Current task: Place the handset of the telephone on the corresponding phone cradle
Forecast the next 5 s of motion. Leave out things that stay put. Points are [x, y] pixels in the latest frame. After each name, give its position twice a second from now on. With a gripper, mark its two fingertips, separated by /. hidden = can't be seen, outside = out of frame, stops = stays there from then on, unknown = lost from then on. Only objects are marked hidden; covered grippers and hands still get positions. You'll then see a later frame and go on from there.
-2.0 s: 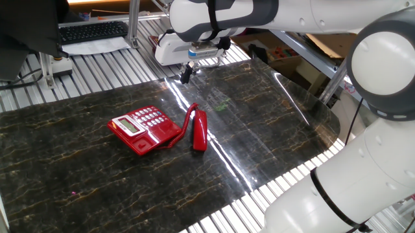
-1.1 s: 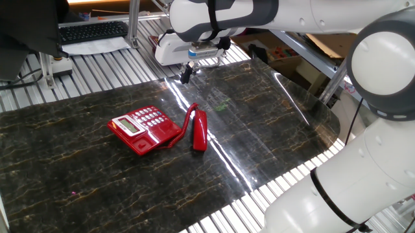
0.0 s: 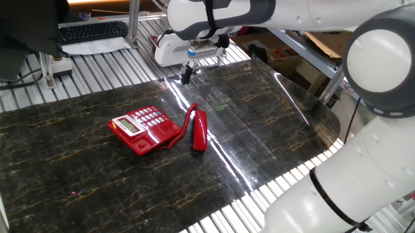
gripper: [185, 84]/[185, 84] [185, 85]/[185, 85] [184, 88]/[184, 88] [184, 91]/[184, 91] [184, 95]/[184, 95] [184, 102]/[184, 102] [185, 104]/[185, 104] [188, 108]/[188, 108] stops

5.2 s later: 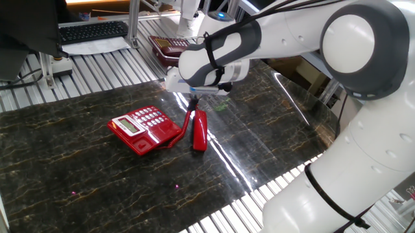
gripper: [192, 111]/[192, 111] [203, 117]/[203, 117] [210, 123]/[210, 123] [209, 122]/[209, 122] [209, 121]/[209, 121] [209, 122]/[209, 122] [209, 122]/[209, 122] [207, 122]/[207, 122] [201, 118]/[201, 118] stops

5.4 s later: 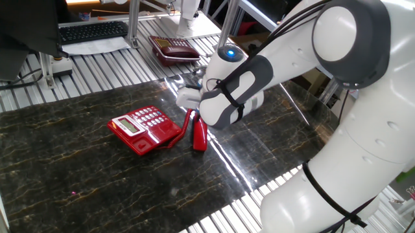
gripper: [198, 119]/[198, 119] [198, 119]/[198, 119] [206, 123]/[195, 121] [214, 127]/[191, 125] [214, 130]/[192, 127] [212, 136]/[190, 133] stops

